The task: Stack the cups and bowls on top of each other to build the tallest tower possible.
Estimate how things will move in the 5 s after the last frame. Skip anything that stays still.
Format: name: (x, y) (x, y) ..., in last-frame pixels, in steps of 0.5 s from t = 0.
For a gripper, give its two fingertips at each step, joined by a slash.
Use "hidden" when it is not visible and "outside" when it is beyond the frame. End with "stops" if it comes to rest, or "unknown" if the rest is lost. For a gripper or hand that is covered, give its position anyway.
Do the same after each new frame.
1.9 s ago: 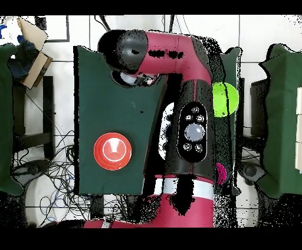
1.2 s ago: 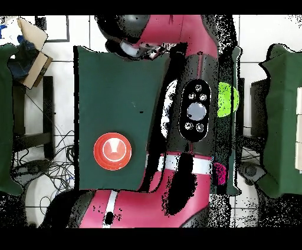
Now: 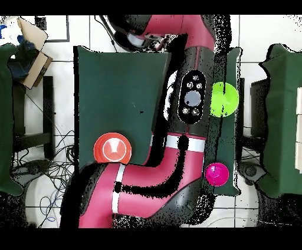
gripper: (149, 38)/(159, 45) (162, 40)/(171, 47) (175, 42)/(184, 49) (180, 45)/(188, 52) (186, 49)/(194, 56) (196, 54)/(204, 61) (200, 58)/(208, 66) (203, 61)/(210, 68) (206, 65)/(212, 72) (208, 70)/(214, 78) (205, 79)/(211, 85)

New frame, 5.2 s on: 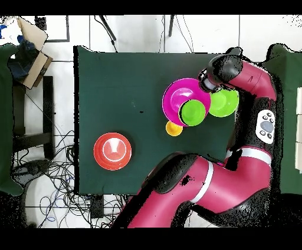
lime green bowl: (222, 100) (222, 100) (222, 100) (223, 100) (226, 104) (227, 106) (231, 108) (232, 108) (233, 108) (235, 108) (239, 110)
gripper: (204, 82)/(210, 88) (205, 83)/(211, 89) (206, 83)/(212, 89) (208, 85)/(214, 91) (215, 90)/(222, 96) (218, 91)/(225, 97) (220, 95)/(222, 96) (222, 95)/(222, 95) (222, 95)/(222, 96) (224, 96)/(224, 96) (228, 97)/(228, 97)

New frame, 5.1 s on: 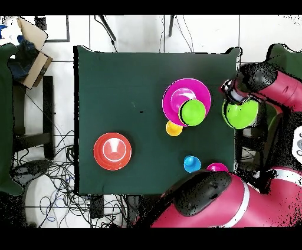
lime green bowl: (240, 111) (246, 115) (253, 116) (248, 105) (231, 92) (212, 85) (197, 85) (191, 87) (189, 89) (189, 94) (188, 101)
gripper: (227, 97)/(227, 97) (231, 99)/(231, 99) (238, 102)/(238, 102) (238, 95)/(238, 95) (223, 79)/(223, 79) (202, 70)/(202, 70) (184, 71)/(184, 71) (177, 75)/(177, 75) (175, 76)/(175, 76) (175, 80)/(175, 80) (174, 87)/(174, 87)

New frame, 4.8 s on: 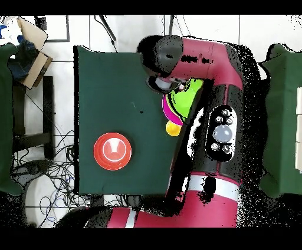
lime green bowl: (188, 98) (188, 106) (191, 103) (195, 103) (196, 105) (195, 109) (195, 111) (193, 115) (193, 116) (194, 114) (194, 113)
gripper: (174, 87)/(174, 87) (174, 93)/(174, 93) (178, 90)/(178, 90) (183, 89)/(183, 89) (184, 94)/(184, 94) (183, 96)/(183, 96) (182, 97)/(182, 97) (181, 102)/(181, 102) (181, 104)/(181, 104) (181, 100)/(181, 100) (182, 99)/(182, 99)

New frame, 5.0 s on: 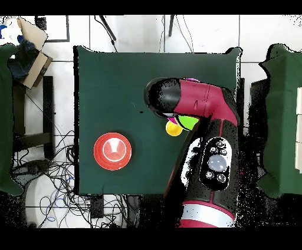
lime green bowl: (194, 113) (194, 115) (195, 118) stops
gripper: (182, 99)/(182, 99) (181, 102)/(181, 102) (182, 105)/(182, 105) stops

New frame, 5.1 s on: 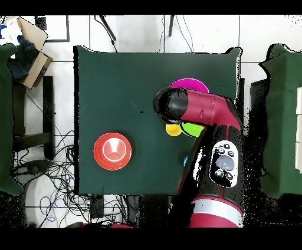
gripper: (184, 106)/(184, 106) (185, 103)/(185, 103) (186, 98)/(186, 98) (181, 95)/(190, 100) (180, 96)/(189, 101) (180, 96)/(189, 101) (180, 96)/(189, 101) (180, 96)/(189, 101) (181, 96)/(190, 100) stops

